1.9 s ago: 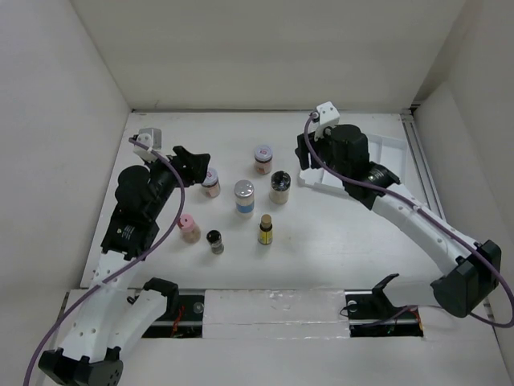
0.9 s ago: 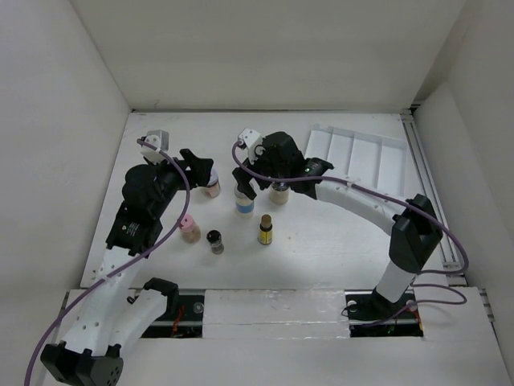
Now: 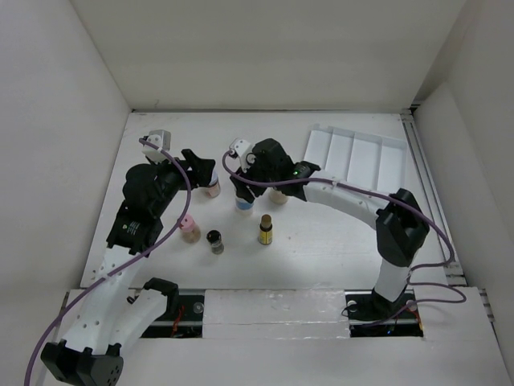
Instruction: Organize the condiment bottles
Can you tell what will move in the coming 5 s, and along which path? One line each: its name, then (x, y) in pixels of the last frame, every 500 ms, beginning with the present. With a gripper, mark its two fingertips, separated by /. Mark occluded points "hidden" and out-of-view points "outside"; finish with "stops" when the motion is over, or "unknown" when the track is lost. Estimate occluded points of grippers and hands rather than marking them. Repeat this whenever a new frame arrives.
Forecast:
blue-label jar with silver lid: (244, 198) (304, 123) (321, 131) (323, 131) (323, 130) (323, 130) (323, 130) (323, 130) hidden (323, 130) (323, 130)
clear jar with black lid: (279, 187) (279, 187) (279, 187) (279, 187) (279, 187) (279, 187) (279, 187) (278, 187) (297, 158) (316, 159) (316, 158)
robot's right gripper: (237, 193)/(248, 179) (302, 99)/(320, 92) (316, 125)/(332, 122) (316, 121)/(336, 117) (307, 128)/(308, 127) (275, 191)/(294, 176) (266, 181)/(286, 167) (270, 185)/(285, 175) (293, 153)/(311, 145) (311, 153)/(328, 149) (308, 145)/(333, 139)

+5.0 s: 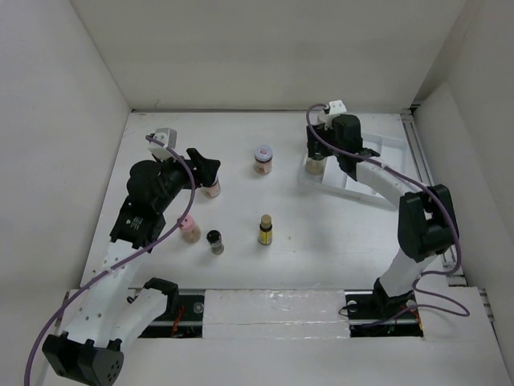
sauce jar with white lid: (263, 159) (263, 159) (264, 159) (264, 159) (306, 112) (352, 132) (346, 129) (344, 134) stops
robot's left gripper: (195, 160)/(218, 160) (194, 160)/(217, 160) (194, 160)/(217, 160) (194, 160)/(217, 160) (193, 159)/(216, 160) (193, 159)/(216, 160) (193, 159)/(216, 160) (194, 159)/(217, 160) (194, 159)/(215, 160) (182, 158)/(197, 157) (179, 160)/(199, 157)
robot's right gripper: (308, 145)/(333, 139) (262, 150)/(282, 138) (253, 155)/(272, 143) (256, 159)/(270, 150) (301, 106)/(320, 99) (347, 123)/(366, 123) (341, 121)/(358, 121) (334, 124)/(357, 124) (317, 92)/(318, 91) (209, 172)/(224, 154) (197, 187)/(210, 167)

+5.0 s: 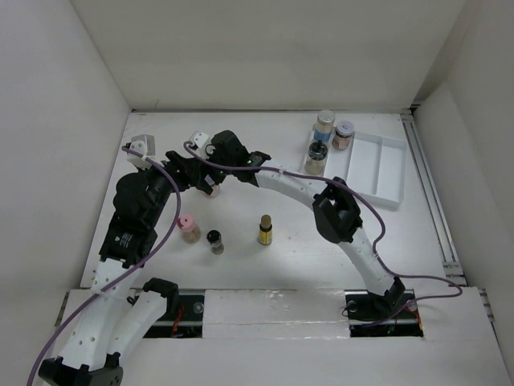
sauce jar with white lid: (210, 183) (212, 184) (299, 122) (342, 140) (341, 156) stops
spice bottle with pink cap: (189, 228) (189, 228) (189, 228) (189, 228) (189, 228) (189, 228) (189, 228) (189, 228) (189, 228) (189, 213) (278, 129)
robot's left gripper: (179, 160)/(199, 157) (174, 160)/(194, 156) (170, 159)/(190, 155) (178, 160)/(198, 156) (179, 160)/(199, 157) (179, 160)/(199, 157) (175, 160)/(196, 155) (131, 172)/(151, 155) (123, 176)/(143, 157) (125, 175)/(145, 157) (133, 170)/(154, 154)
robot's right gripper: (197, 187)/(210, 167) (205, 187)/(216, 174) (269, 115)/(284, 105) (344, 138)/(362, 138) (333, 153)/(350, 153) (330, 151)/(350, 151) (321, 128)/(324, 127) (198, 201)/(209, 178) (183, 232)/(190, 206) (181, 221)/(187, 207) (259, 120)/(272, 111)

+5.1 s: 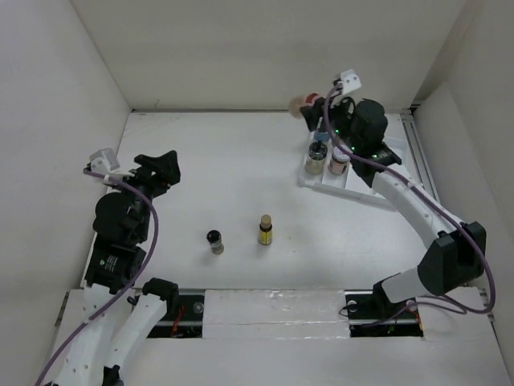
spice bottle with pink cap: (305, 105) (373, 132) (367, 142) stops
yellow-label bottle: (266, 230) (266, 230) (266, 230) (266, 230) (266, 230) (266, 230) (287, 198) (335, 170) (366, 170) stops
robot's left gripper: (150, 162)/(174, 150) (181, 159)/(207, 154) (183, 159)/(209, 155) (183, 159)/(209, 155) (186, 158)/(204, 155) (185, 158)/(206, 155) (185, 158)/(207, 155) (186, 158)/(207, 156) (187, 158)/(208, 156) (188, 159)/(209, 156) (176, 157)/(198, 153)
robot's right gripper: (301, 107)/(316, 101) (370, 129)/(385, 131) (361, 139)/(380, 142) (334, 131)/(337, 131) (258, 214)/(271, 193) (256, 223)/(266, 208) (271, 203)/(277, 196) (355, 147)/(365, 147) (366, 154)/(375, 156) (365, 133)/(388, 137) (240, 226)/(251, 202)

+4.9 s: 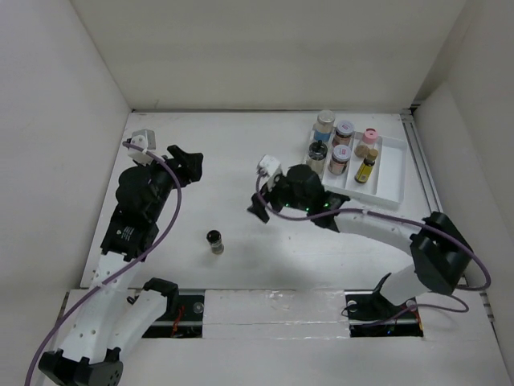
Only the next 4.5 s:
small black-capped shaker: (215, 242) (215, 241) (241, 216) (379, 109) (400, 133) (394, 147) stops
robot's right gripper: (249, 206)/(264, 185) (215, 245)/(220, 219) (208, 228)/(212, 216) (380, 88)/(396, 88) (406, 130)/(419, 134) (396, 135)/(407, 139) (392, 134)/(410, 141) (403, 101)/(431, 109) (290, 113)/(313, 89) (209, 240)/(215, 214)

